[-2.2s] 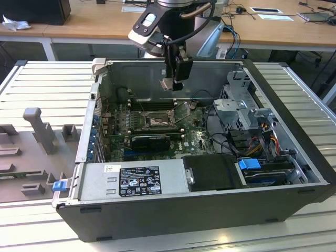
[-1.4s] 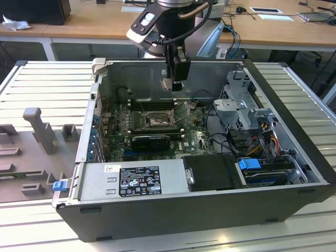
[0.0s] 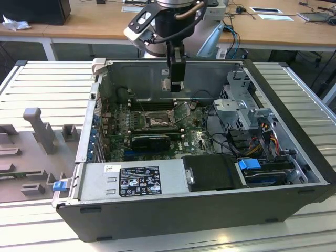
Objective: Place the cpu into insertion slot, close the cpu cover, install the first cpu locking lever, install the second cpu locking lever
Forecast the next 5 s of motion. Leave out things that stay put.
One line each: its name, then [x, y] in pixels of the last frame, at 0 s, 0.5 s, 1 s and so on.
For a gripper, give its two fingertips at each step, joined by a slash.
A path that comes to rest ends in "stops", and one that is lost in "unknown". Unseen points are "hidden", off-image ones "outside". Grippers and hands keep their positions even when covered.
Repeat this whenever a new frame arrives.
silver cpu chip: [173, 85] [172, 86] [172, 87] [172, 89] [172, 91] [171, 94] [170, 95] [170, 95] [170, 96] stops
gripper: [175, 92]/[174, 81] [175, 93]/[174, 81] [175, 94]/[173, 83] [174, 96]/[172, 85] [174, 97]/[172, 86] [173, 101]/[171, 89] [173, 102]/[171, 90] [173, 102]/[171, 91] [173, 103]/[171, 92] [172, 105]/[171, 93] [172, 106]/[171, 95]

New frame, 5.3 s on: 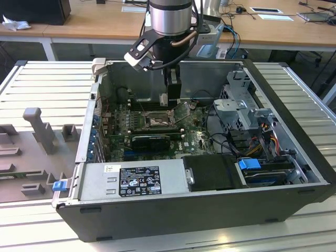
silver cpu chip: [170, 100] [170, 100] [170, 101] [170, 102] [168, 103] [167, 105] [166, 106] [165, 108] [164, 111] [163, 113] [163, 114]
gripper: [172, 107]/[171, 95] [172, 107]/[170, 96] [172, 108]/[170, 97] [172, 109]/[170, 98] [172, 110]/[170, 98] [171, 111]/[169, 100] [169, 113]/[167, 102] [166, 115]/[165, 104] [165, 119]/[163, 107] [164, 120]/[163, 109] [164, 122]/[163, 111]

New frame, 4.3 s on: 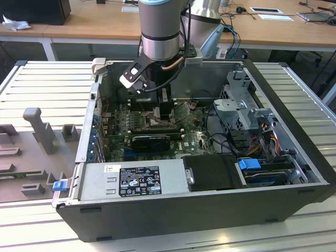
silver cpu chip: [163, 113] [163, 114] [163, 115] [163, 115] [162, 116] [161, 117] stops
gripper: [165, 120]/[163, 109] [164, 121]/[163, 110] [164, 122]/[163, 111] [164, 123]/[162, 112] [162, 122]/[161, 111] [161, 122]/[160, 112] stops

